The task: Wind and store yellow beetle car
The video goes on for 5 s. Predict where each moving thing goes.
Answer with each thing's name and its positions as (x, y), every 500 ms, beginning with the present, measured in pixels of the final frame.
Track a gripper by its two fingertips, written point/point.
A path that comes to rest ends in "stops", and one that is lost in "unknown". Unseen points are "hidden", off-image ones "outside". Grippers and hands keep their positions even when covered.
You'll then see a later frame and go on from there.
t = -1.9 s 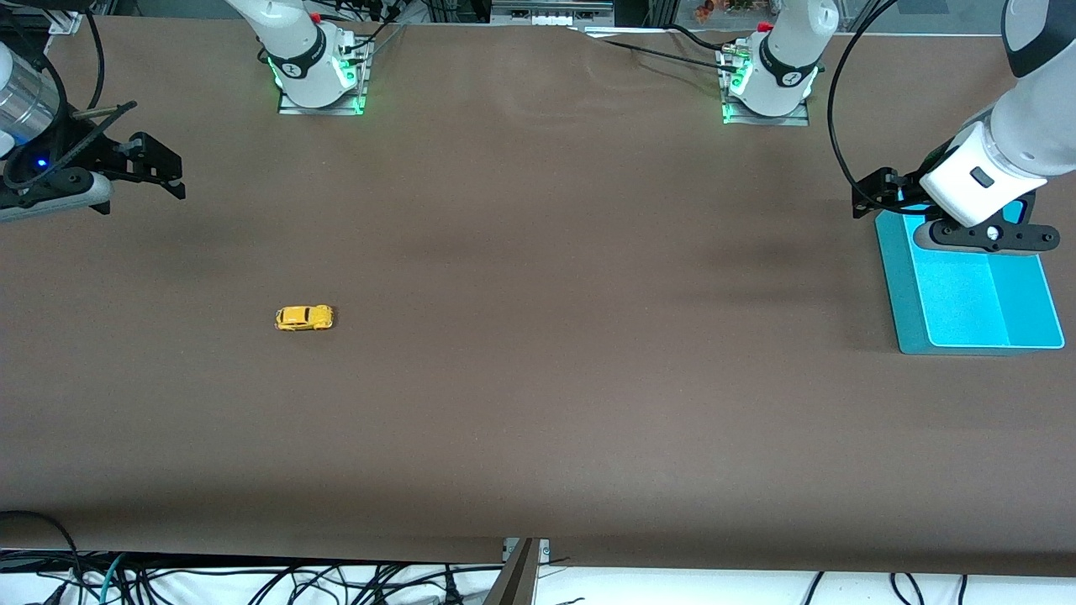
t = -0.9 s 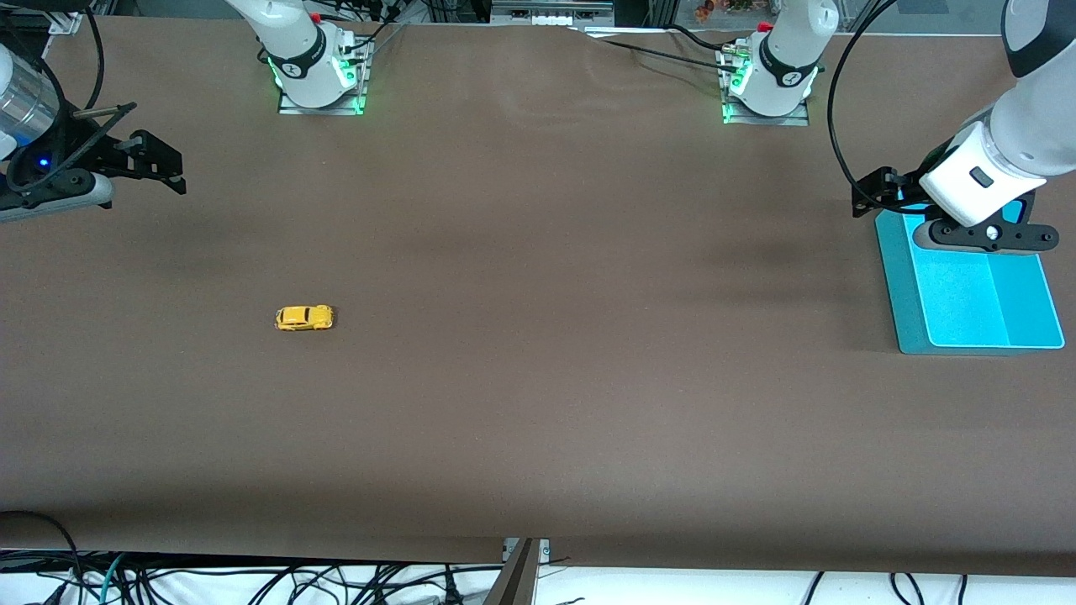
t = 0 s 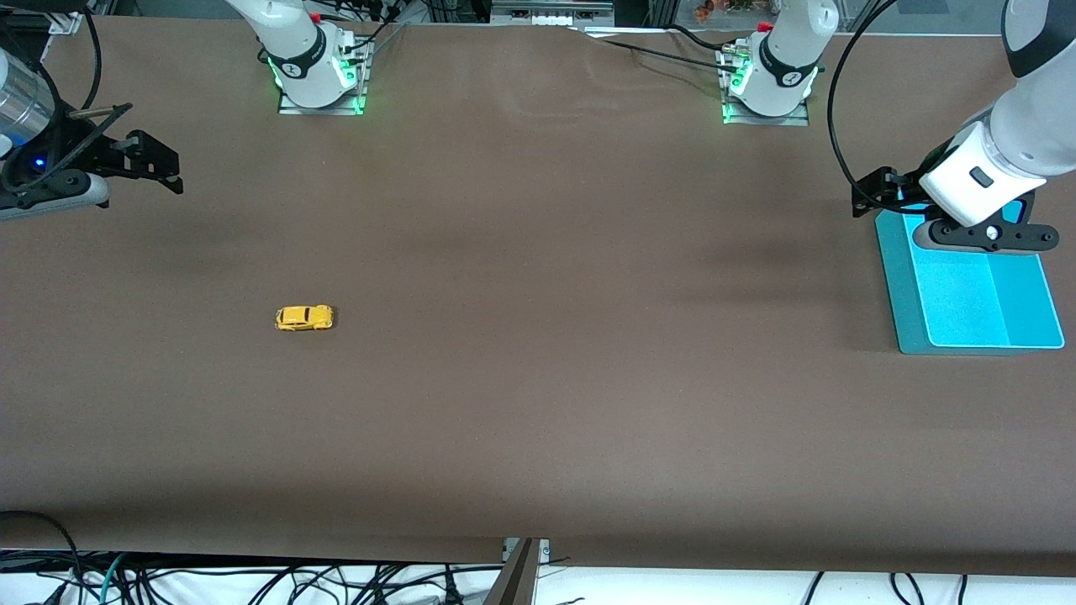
robot's right gripper: (109, 201)/(177, 187) (109, 200)/(177, 186) (117, 205)/(183, 189) (191, 274)/(245, 256) (264, 314)/(302, 283) (290, 334)/(306, 292) (302, 335)/(310, 293) (299, 334)/(305, 295) (301, 326)/(305, 300) (301, 324)/(301, 304) (290, 325)/(290, 305)

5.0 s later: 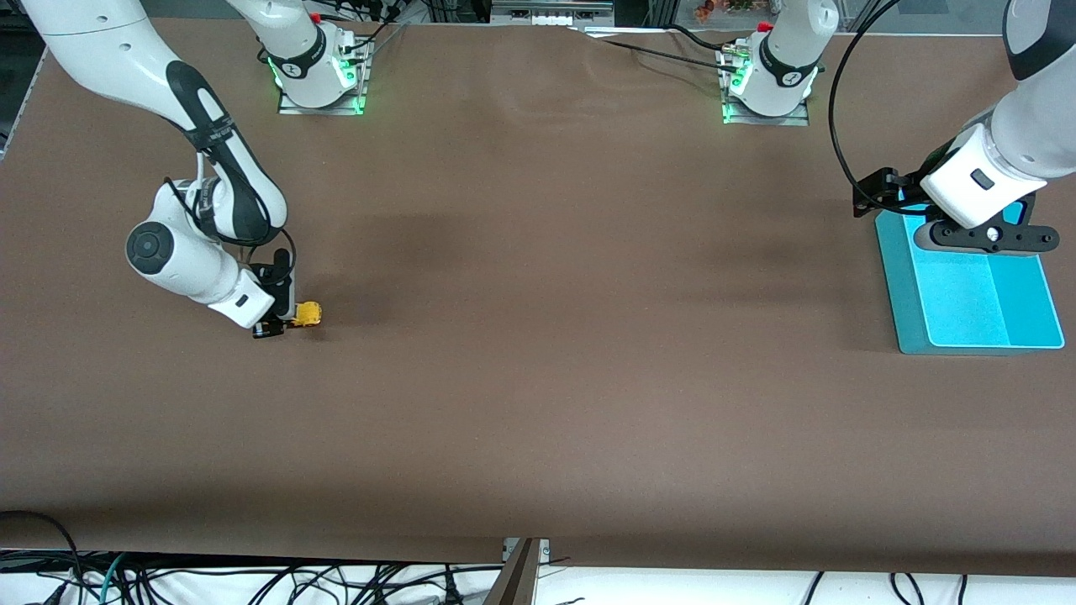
yellow toy beetle car: (293, 314) (263, 316) (238, 319) (271, 314) (406, 292) (598, 261) (725, 240) (783, 231) (795, 229) stops
robot's left gripper: (859, 210)/(924, 214) (859, 210)/(924, 214) (859, 210)/(924, 214) (860, 210)/(925, 214) (860, 210)/(925, 214) (859, 211)/(925, 214) (858, 207)/(923, 211) (859, 209)/(917, 228) (846, 216)/(887, 249) (821, 203)/(849, 240) (798, 200)/(822, 236)
robot's right gripper: (288, 326)/(289, 305) (257, 329)/(257, 309) (233, 331)/(233, 312) (241, 343)/(241, 307) (235, 354)/(238, 311) (178, 327)/(193, 277) (132, 293)/(158, 240) (102, 261)/(148, 214) (95, 227)/(161, 201) (86, 186)/(155, 178) (88, 182)/(158, 175)

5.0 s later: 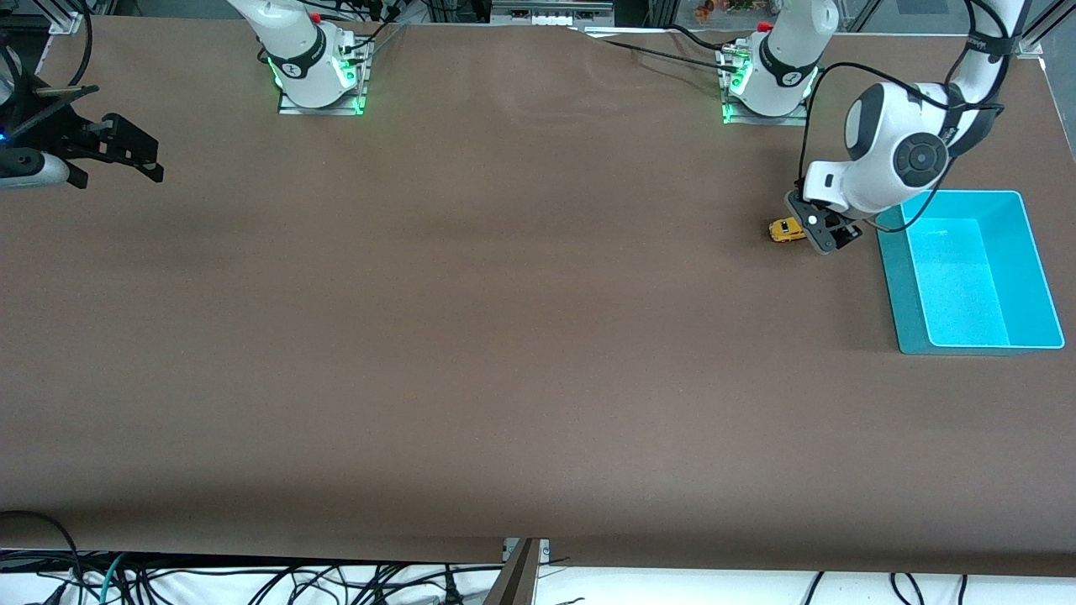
yellow toy beetle car: (795, 229) (795, 229) (795, 229) (797, 233) (821, 254) (886, 260) (952, 261) (949, 272) (941, 275) stops
robot's left gripper: (799, 200)/(824, 236) (788, 206)/(809, 242) (787, 215)/(802, 244) (790, 223)/(800, 241) (817, 242)/(826, 262) (886, 246)/(897, 269) (957, 247)/(966, 269) (950, 263)/(957, 284) (939, 265)/(946, 287) (938, 257)/(951, 298) (962, 253)/(975, 300)

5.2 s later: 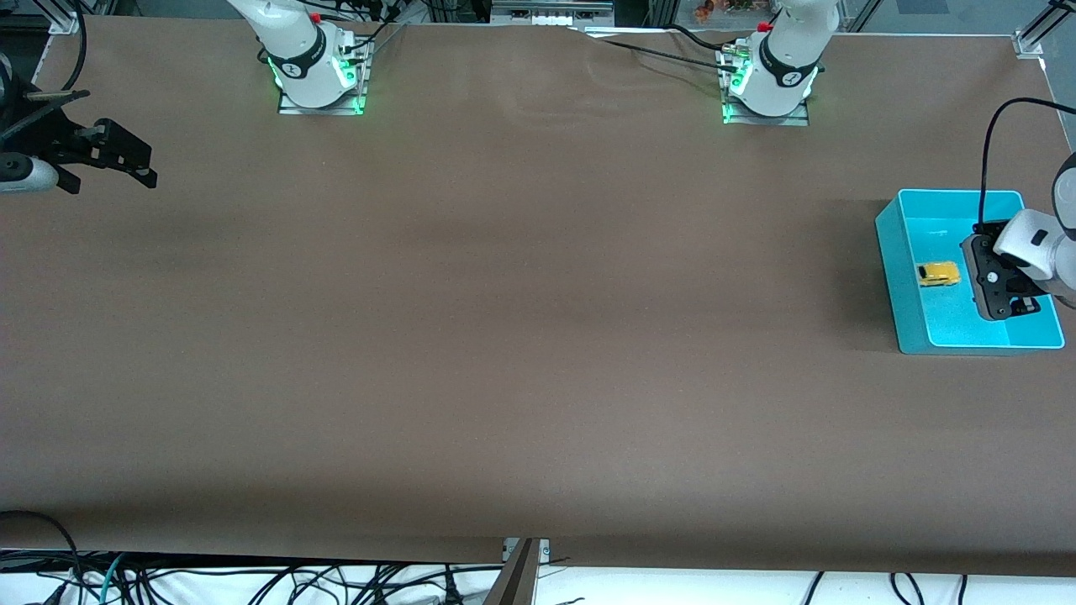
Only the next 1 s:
robot's left gripper: (966, 246)/(980, 295) (942, 231)/(961, 284) (873, 231)/(912, 277)

